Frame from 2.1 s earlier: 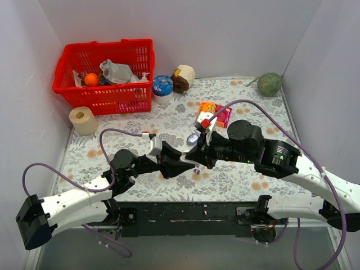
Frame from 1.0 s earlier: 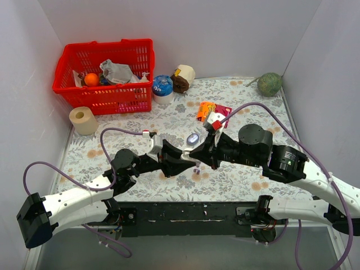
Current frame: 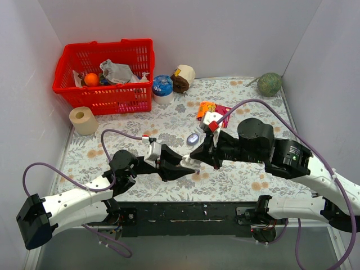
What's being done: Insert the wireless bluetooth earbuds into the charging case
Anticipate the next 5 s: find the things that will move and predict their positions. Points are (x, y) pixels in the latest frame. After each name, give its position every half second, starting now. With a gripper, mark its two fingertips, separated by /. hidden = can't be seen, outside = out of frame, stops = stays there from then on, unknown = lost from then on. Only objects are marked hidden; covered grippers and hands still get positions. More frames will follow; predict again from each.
white charging case: (190, 163) (190, 162) (191, 161) (191, 160) (191, 161) (191, 161) (191, 159) (191, 158) (191, 155) stops
robot's left gripper: (195, 163)/(195, 170) (196, 162)/(196, 169) (195, 161)/(196, 167) (195, 161)/(196, 167) (195, 162)/(196, 168) (195, 162)/(196, 168) (195, 160)/(196, 166) (195, 159)/(196, 165) (194, 156)/(196, 162) stops
robot's right gripper: (190, 155)/(190, 155) (190, 156)/(190, 156) (190, 158)/(192, 153) (189, 157)/(191, 153) (191, 158)/(192, 154) (191, 155)/(191, 155) (192, 157)/(194, 154) (192, 158)/(194, 153) (191, 156)/(196, 150) (189, 155)/(193, 150) (191, 152)/(191, 152)

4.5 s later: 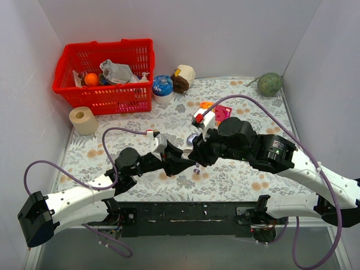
robot's right gripper: (189, 156)/(193, 150) (191, 152)/(191, 152) (193, 150)/(193, 150) (190, 153)/(190, 153) (192, 152)/(192, 152) (192, 151)/(192, 151) (192, 153)/(192, 153) (191, 157)/(193, 151) (194, 149)/(199, 136) (201, 135)/(202, 134) (194, 146)/(194, 145)

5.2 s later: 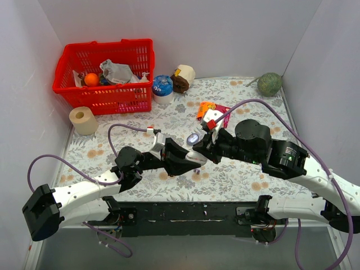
white charging case: (196, 157) (196, 158) (197, 159) (190, 159) (185, 158) (185, 160) (183, 160) (181, 161) (179, 162) (176, 165) (169, 173)
robot's left gripper: (200, 157)/(201, 163) (200, 157)/(200, 163) (201, 159)/(201, 165) (194, 159)/(194, 165) (192, 159)/(192, 165) (192, 161)/(192, 167) (189, 161)/(190, 168) (184, 158)/(186, 165) (184, 157)/(186, 165) (183, 165)/(184, 173) (178, 169)/(177, 179)
robot's right gripper: (193, 147)/(193, 147) (193, 148)/(193, 148) (190, 150)/(190, 150) (190, 155)/(201, 136) (184, 166)/(192, 147) (185, 162)/(194, 144) (185, 156)/(195, 139) (187, 154)/(197, 136) (195, 156)/(199, 141) (204, 163)/(206, 150) (199, 158)/(204, 144)

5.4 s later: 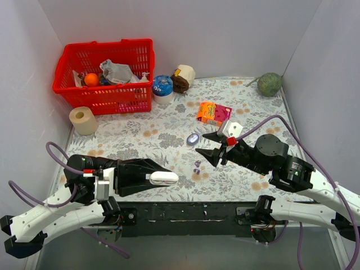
white charging case: (164, 178) (163, 179) (162, 180) (157, 184) (151, 188) (150, 190) (149, 192) (158, 180) (175, 159) (186, 155) (182, 161)
robot's left gripper: (172, 174)/(172, 183) (171, 175)/(170, 185) (171, 176)/(170, 185) (170, 177)/(169, 186) (161, 181)/(161, 190) (162, 185)/(160, 194) (160, 186)/(159, 194) (162, 182)/(161, 191) (177, 157)/(177, 165) (191, 159)/(193, 164) (184, 162)/(186, 168)
robot's right gripper: (195, 148)/(202, 135) (194, 147)/(201, 134) (194, 146)/(202, 134) (194, 147)/(201, 134) (191, 146)/(198, 134) (191, 146)/(198, 134) (191, 146)/(198, 134) (191, 146)/(198, 134) (191, 144)/(199, 133) (204, 144)/(211, 133) (195, 159)/(202, 142)

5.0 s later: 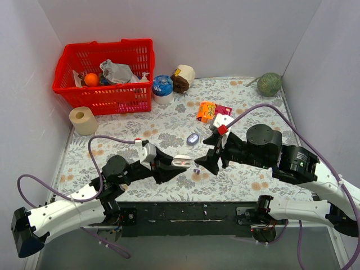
robot's right gripper: (194, 160)/(203, 142) (187, 162)/(197, 141) (182, 164)/(192, 143) (181, 163)/(192, 142) (181, 161)/(192, 141) (181, 161)/(192, 141) (181, 161)/(192, 141) (186, 155)/(197, 135) (190, 138)/(193, 135) (184, 151)/(186, 148) (182, 156)/(183, 153)

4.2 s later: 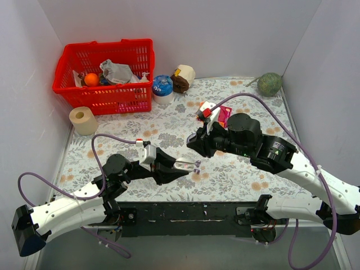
white charging case: (184, 165) (184, 164) (184, 160) (168, 147) (163, 138) (160, 134) hidden hidden hidden (160, 133) (160, 133)
robot's left gripper: (188, 165)/(189, 172) (188, 162)/(189, 168) (188, 159)/(189, 164) (163, 142)/(166, 140) (162, 140)/(168, 137) (147, 141)/(162, 134) (167, 149)/(179, 139) (170, 145)/(183, 136) (164, 147)/(178, 140) (156, 151)/(171, 144) (154, 153)/(169, 147)
robot's right gripper: (187, 144)/(189, 141) (183, 155)/(184, 152) (185, 153)/(190, 144) (201, 154)/(210, 147) (198, 157)/(207, 150) (200, 157)/(211, 149) (203, 156)/(220, 150) (208, 151)/(221, 148) (204, 145)/(204, 145) (199, 137)/(199, 137) (195, 135)/(195, 135)

